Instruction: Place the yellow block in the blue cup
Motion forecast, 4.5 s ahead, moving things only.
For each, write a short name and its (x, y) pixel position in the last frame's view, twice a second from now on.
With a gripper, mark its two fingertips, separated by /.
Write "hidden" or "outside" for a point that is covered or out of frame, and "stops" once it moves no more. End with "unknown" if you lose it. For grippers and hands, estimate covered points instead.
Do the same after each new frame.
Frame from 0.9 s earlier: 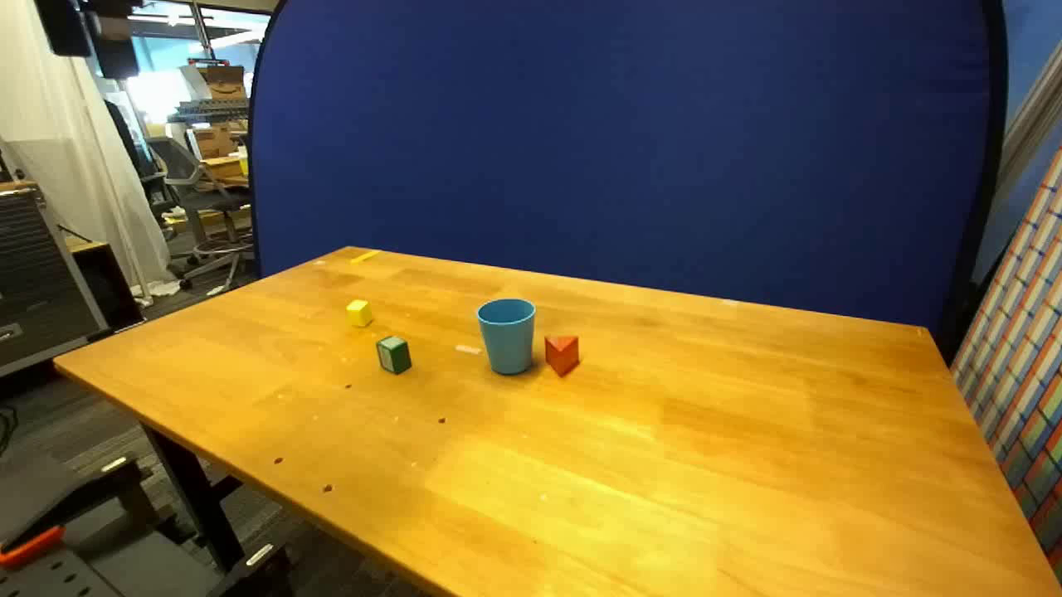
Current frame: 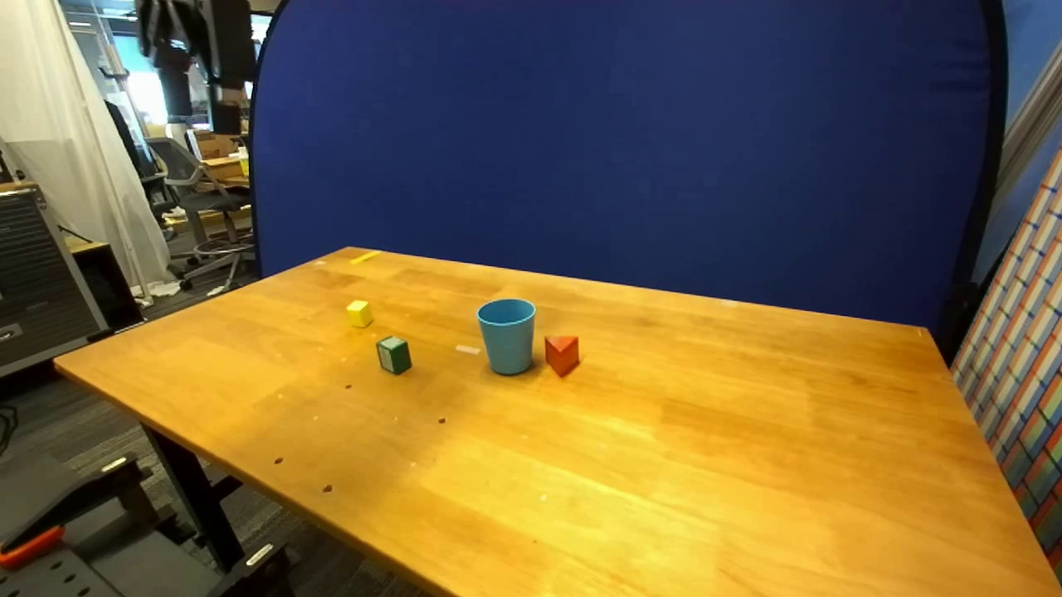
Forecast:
yellow block: (358, 312) (358, 312) (358, 312) (358, 312) (358, 312) (368, 301) (405, 277) (466, 269) (503, 276) (511, 287)
gripper: (229, 134)/(184, 117) (307, 205)/(263, 188) (348, 260)/(309, 243) (369, 293)/(335, 277) (379, 310)/(349, 294) (365, 319)/(352, 313) (421, 266)/(412, 261) (489, 256)/(483, 251) (507, 288)/(504, 282) (513, 299)/(513, 291)

